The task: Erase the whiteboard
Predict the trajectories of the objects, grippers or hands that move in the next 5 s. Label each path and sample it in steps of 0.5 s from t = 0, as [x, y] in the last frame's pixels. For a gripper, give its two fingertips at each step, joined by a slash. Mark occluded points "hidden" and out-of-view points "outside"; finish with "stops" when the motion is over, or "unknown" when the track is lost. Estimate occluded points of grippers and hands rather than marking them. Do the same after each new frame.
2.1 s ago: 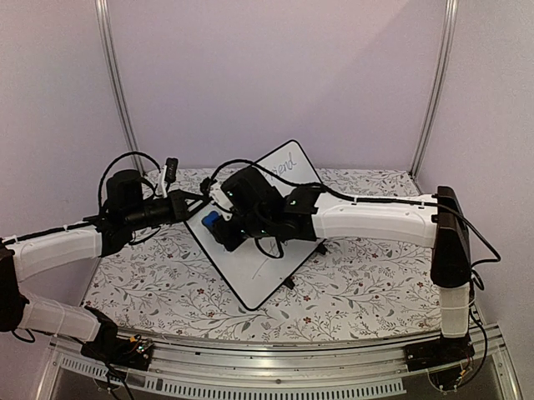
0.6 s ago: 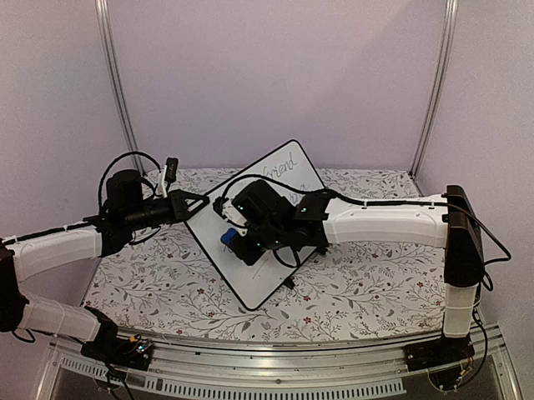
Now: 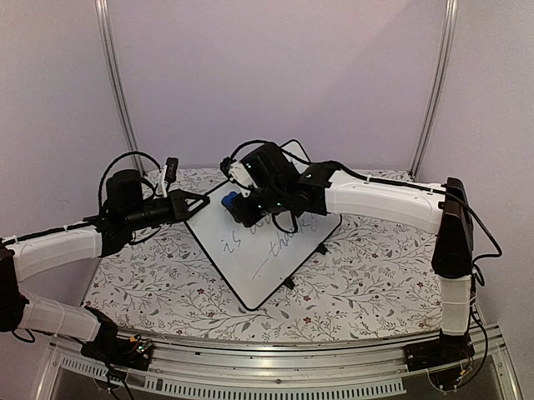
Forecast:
blue eraser: [234, 205] [235, 210] [232, 211] [235, 216] [240, 223] [236, 216] [247, 221] [244, 198] [249, 208] [242, 200] [251, 212]
robot's right gripper: [233, 210]/[240, 205] [239, 225]/[246, 220] [234, 219]/[241, 214] [238, 225]/[244, 220] [235, 221]/[242, 216] [240, 224]/[246, 219] [246, 221]/[253, 216] [242, 202]/[249, 197] [253, 218]/[260, 213] [238, 199]/[244, 194] [251, 216]/[257, 212]

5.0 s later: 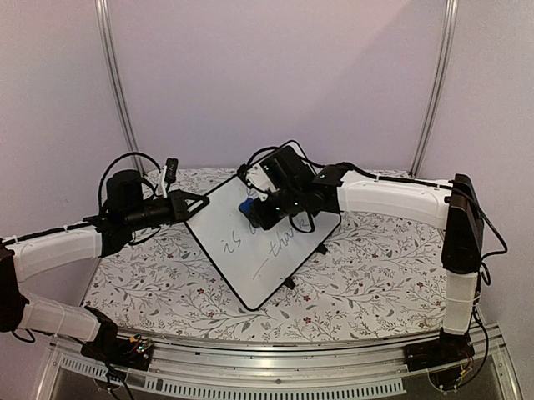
blue eraser: [251, 212] [254, 191] [267, 211] [259, 197] [260, 191] [267, 194] [268, 192] [277, 201] [276, 197] [273, 187] [278, 192]
robot's right gripper: [251, 216]/[257, 211] [253, 195]/[259, 191] [266, 215]/[272, 211] [254, 193]/[260, 190] [265, 200]/[272, 197] [262, 189]/[269, 186] [269, 197]/[275, 194] [277, 207]/[284, 204] [271, 189]/[277, 186] [270, 188]/[277, 186] [276, 196]/[283, 193]

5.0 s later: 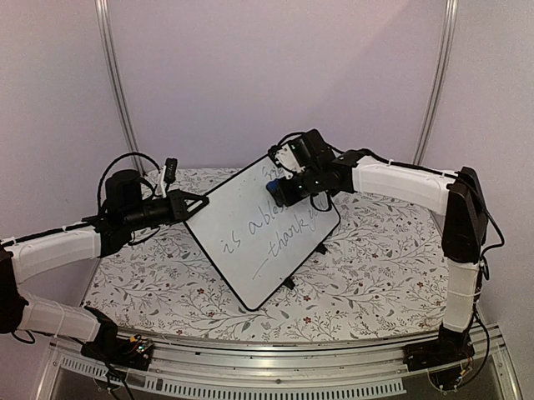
blue eraser: [278, 193] [273, 174] [272, 184] [271, 178] [279, 182] [283, 185] [283, 182] [286, 184] [282, 174] [285, 176] [290, 175]
robot's right gripper: [276, 194]/[282, 191] [270, 177]/[277, 175] [267, 193]/[273, 190] [270, 185]/[276, 183] [271, 182]/[278, 180] [284, 195]/[290, 192] [276, 179]/[282, 176] [284, 190]/[290, 188] [279, 175]/[285, 172] [285, 184]/[291, 181] [292, 188]/[298, 185]

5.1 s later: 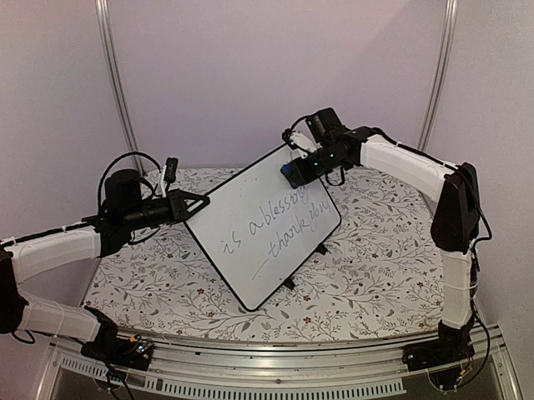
blue eraser: [291, 175] [300, 187] [300, 176] [302, 174] [305, 178] [304, 175] [310, 183] [311, 180] [311, 176] [309, 170] [308, 167]
robot's right gripper: [289, 178]/[295, 176] [294, 181]/[300, 179] [300, 186]/[306, 183] [295, 172]/[301, 169] [305, 190]/[311, 188] [300, 172]/[306, 170] [307, 187]/[313, 185] [303, 169]/[309, 167] [310, 186]/[316, 183] [303, 165]/[309, 163] [305, 177]/[311, 175]

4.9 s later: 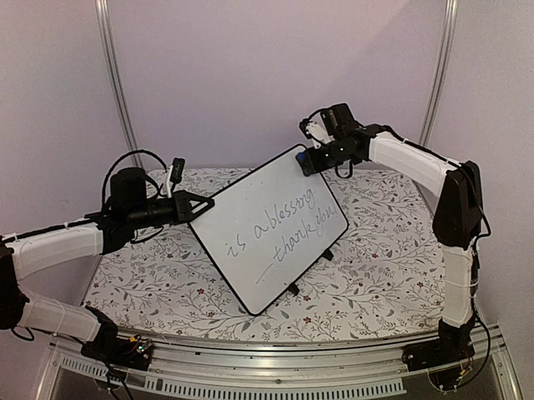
blue eraser: [305, 162] [314, 180] [307, 167] [290, 166] [273, 174] [258, 184] [244, 196] [234, 213] [220, 229] [224, 237] [233, 251]
robot's right gripper: [301, 167]/[307, 165] [311, 187]/[317, 185] [304, 168]/[310, 166] [285, 170]/[291, 168] [267, 181]/[273, 177] [253, 191]/[259, 187] [240, 205]/[246, 200] [236, 214]/[242, 208] [219, 236]/[224, 229] [225, 242]/[230, 235] [235, 257]/[240, 251]

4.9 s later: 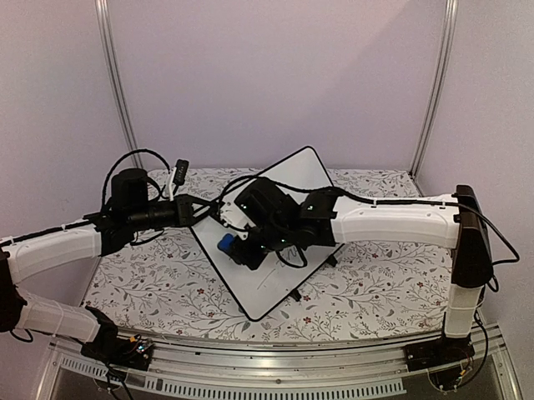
blue eraser: [230, 248] [247, 266] [237, 259] [235, 257] [239, 264] [235, 264] [236, 267] [219, 254] [226, 251] [244, 259] [247, 248]
robot's right gripper: [231, 254]/[237, 247] [250, 275]/[256, 269] [235, 261]/[241, 255] [235, 262]/[241, 256] [243, 271]/[249, 266] [232, 262]/[237, 256] [245, 279]/[250, 273] [217, 255]/[223, 248] [220, 251]/[226, 245] [251, 265]/[257, 260] [247, 247]/[253, 242]

